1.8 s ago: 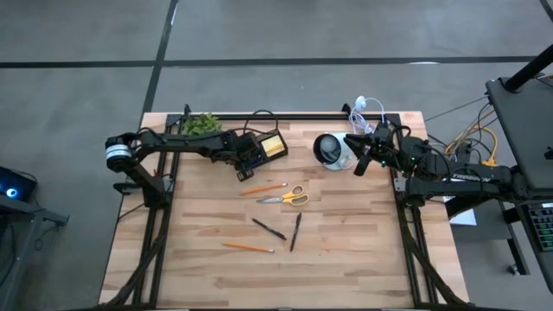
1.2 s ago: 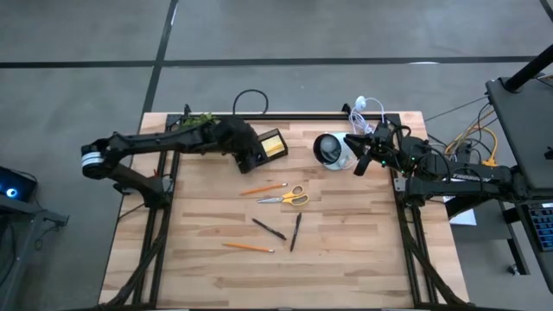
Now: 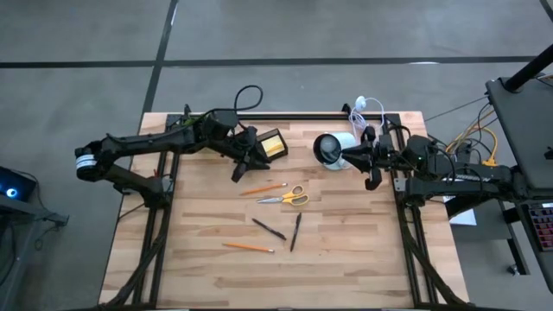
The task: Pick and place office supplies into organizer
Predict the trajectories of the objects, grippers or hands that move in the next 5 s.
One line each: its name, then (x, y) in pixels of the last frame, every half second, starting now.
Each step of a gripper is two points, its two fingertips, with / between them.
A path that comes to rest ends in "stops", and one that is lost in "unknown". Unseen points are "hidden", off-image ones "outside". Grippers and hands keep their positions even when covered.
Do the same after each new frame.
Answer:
robot's left gripper: (269, 161)/(268, 165) (273, 157)/(273, 160) (280, 155)/(278, 160) (283, 171)/(281, 178) (269, 195)/(269, 206) (265, 229)/(265, 241) (262, 238)/(262, 251) (251, 239)/(252, 252) stops

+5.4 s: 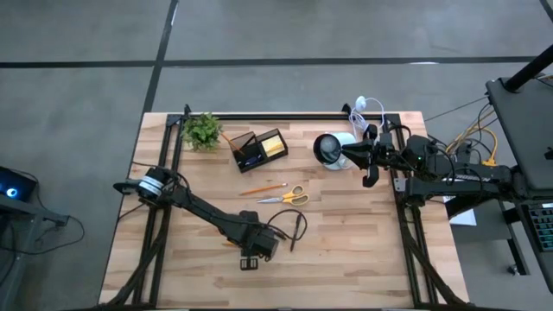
robot's left gripper: (254, 242)/(254, 248) (253, 246)/(253, 246) (252, 247)/(252, 247) (252, 247)/(252, 247) (266, 249)/(266, 259) (256, 244)/(257, 255) (255, 243)/(256, 254) (256, 246)/(256, 247) (255, 246)/(255, 246) (255, 246)/(255, 246) (249, 250)/(249, 256)

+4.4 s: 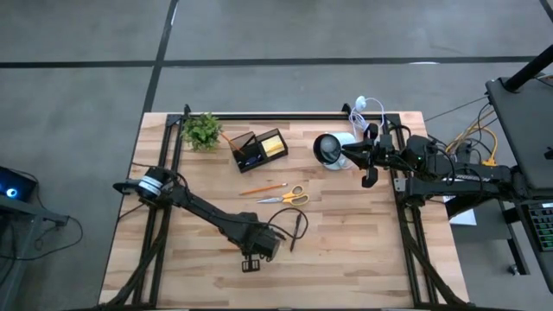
orange pencil: (245, 250) (245, 250) (245, 250) (245, 251) (247, 254) (248, 257) (249, 263) (250, 271) stops
robot's left gripper: (255, 246)/(255, 246) (253, 250)/(253, 252) (238, 249)/(239, 262) (237, 248)/(238, 256) (237, 250)/(237, 251) (242, 249)/(242, 249) (243, 249)/(243, 249) (260, 259)/(260, 269) (269, 267)/(270, 277) (270, 262)/(272, 270) (268, 261)/(270, 269)

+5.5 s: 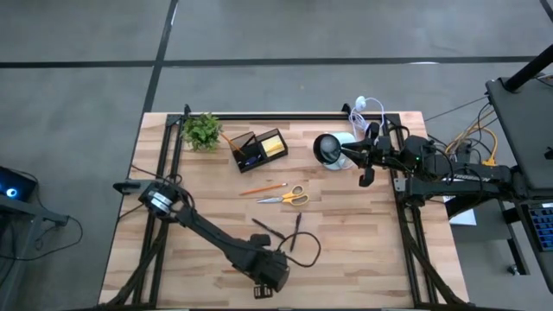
robot's left gripper: (270, 264)/(270, 273) (266, 262)/(267, 270) (258, 214)/(258, 215) (215, 169)/(215, 169) (197, 168)/(197, 168) (180, 171)/(180, 171) (178, 162)/(178, 162) (180, 157)/(180, 157) stops
robot's right gripper: (340, 149)/(340, 146) (340, 149)/(340, 146) (340, 154)/(340, 151) (319, 152)/(319, 145) (284, 175)/(285, 161) (264, 199)/(266, 184) (258, 237)/(259, 222) (248, 254)/(248, 240) (253, 268)/(253, 255) (259, 275)/(258, 262) (264, 276)/(263, 264)

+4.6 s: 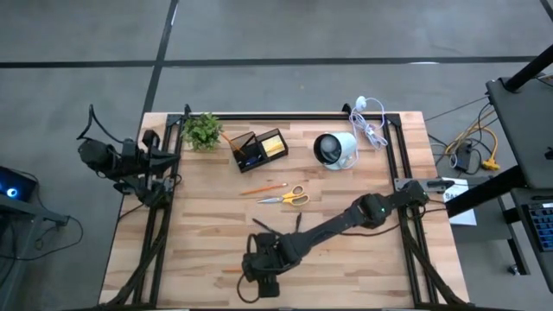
orange pencil: (250, 270) (250, 270) (250, 270) (248, 271) (246, 274) (247, 272) (249, 265) (251, 258) (248, 227) (245, 197) (242, 166)
robot's right gripper: (259, 276)/(258, 263) (264, 276)/(264, 263) (272, 276)/(271, 265) (273, 273)/(272, 266) (275, 271)/(275, 271) (273, 271)/(273, 271) (274, 270)/(274, 269) (275, 257)/(275, 257) (271, 229)/(271, 228) (268, 198)/(268, 198) (269, 173)/(269, 173)

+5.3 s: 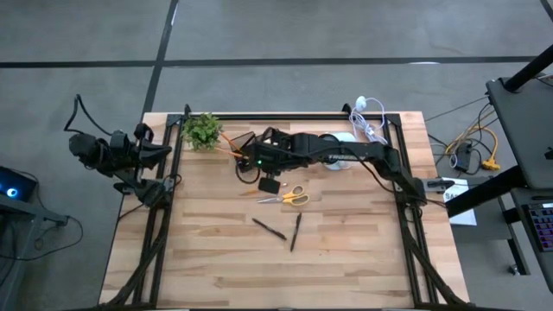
orange pencil: (243, 155) (255, 149) (255, 142) (243, 142) (230, 159) (221, 172) (218, 180) (219, 184) (215, 190) (213, 195) (213, 196)
robot's left gripper: (175, 151)/(175, 151) (174, 151)/(174, 151) (174, 151)/(174, 151) (176, 151)/(176, 151) (183, 165)/(181, 170) (186, 181)/(182, 186) (189, 170)/(186, 175) (200, 180)/(197, 186) (203, 194)/(199, 198) (208, 204)/(206, 208) (211, 217)/(208, 220)
robot's right gripper: (266, 164)/(266, 164) (279, 154)/(279, 153) (278, 137)/(278, 137) (267, 131)/(266, 131) (246, 148)/(246, 148) (239, 156)/(239, 155) (235, 163)/(235, 163) (234, 167)/(234, 167) (231, 171)/(231, 171) (228, 175)/(228, 174) (228, 175)/(228, 175)

